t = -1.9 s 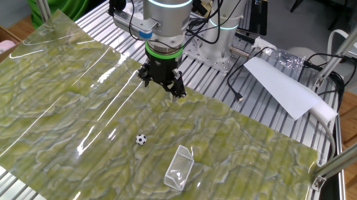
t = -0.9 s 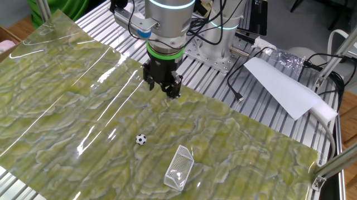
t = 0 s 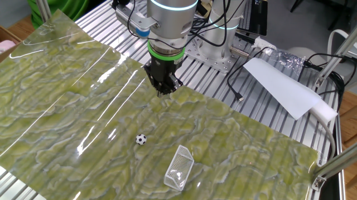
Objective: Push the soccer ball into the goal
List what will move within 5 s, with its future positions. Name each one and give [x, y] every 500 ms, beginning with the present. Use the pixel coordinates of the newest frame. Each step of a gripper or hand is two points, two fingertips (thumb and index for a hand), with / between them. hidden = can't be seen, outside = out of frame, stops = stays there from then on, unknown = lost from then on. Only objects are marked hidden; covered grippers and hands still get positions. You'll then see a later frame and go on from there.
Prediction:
gripper: [160, 96]/[160, 96] [160, 96]/[160, 96] [160, 96]/[160, 96] [160, 97]/[160, 97] [161, 97]/[161, 97] [161, 101]/[161, 101] [156, 103]/[156, 103] [152, 104]/[152, 104] [147, 109]/[147, 109] [141, 107]/[141, 107] [138, 104]/[138, 104]

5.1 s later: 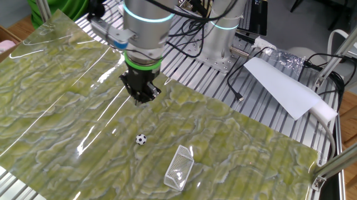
gripper: [137, 105]/[137, 105] [137, 109]/[137, 109] [136, 113]/[136, 113] [136, 116]/[136, 116] [136, 118]/[136, 118] [135, 120]/[135, 120] [127, 122]/[127, 122] [128, 123]/[128, 123] stops

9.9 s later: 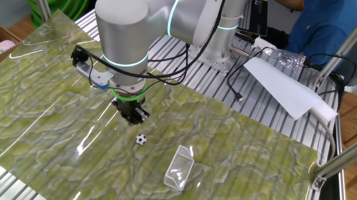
black and white soccer ball: [141, 139] [141, 139] [141, 139] [141, 139] [141, 139] [143, 140] [153, 139] [162, 138] [162, 132] stops
gripper: [131, 124]/[131, 124] [131, 127]/[131, 127] [131, 130]/[131, 130] [133, 134]/[133, 134] [133, 137]/[133, 137] [136, 139]/[136, 139] [141, 140]/[141, 140] [143, 140]/[143, 140] [144, 140]/[144, 140] [146, 140]/[146, 140] [146, 135]/[146, 135]

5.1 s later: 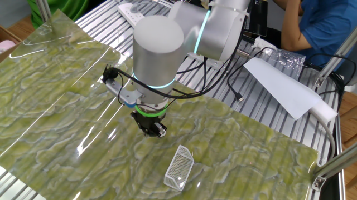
gripper: [147, 135]/[147, 135] [150, 132]/[150, 132] [150, 130]/[150, 130] [153, 128]/[153, 128] [154, 128]/[154, 128] [154, 128]/[154, 128] [155, 130]/[155, 130] [156, 131]/[156, 131] [157, 131]/[157, 131] [157, 130]/[157, 130] [155, 125]/[155, 125]

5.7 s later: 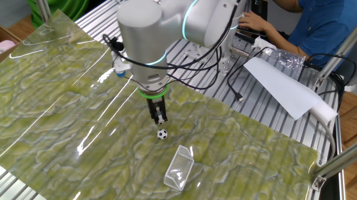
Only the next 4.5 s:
human hand: [251, 13]/[243, 13] [257, 15]/[248, 17] [271, 30]/[267, 33] outside outside outside outside outside outside outside
gripper: [159, 124]/[159, 124] [162, 124]/[162, 124] [166, 124]/[166, 124] [165, 126]/[165, 126] [165, 127]/[165, 127] [165, 130]/[165, 130] [169, 134]/[169, 134] [168, 136]/[168, 136] [168, 132]/[168, 132] [166, 132]/[166, 132]

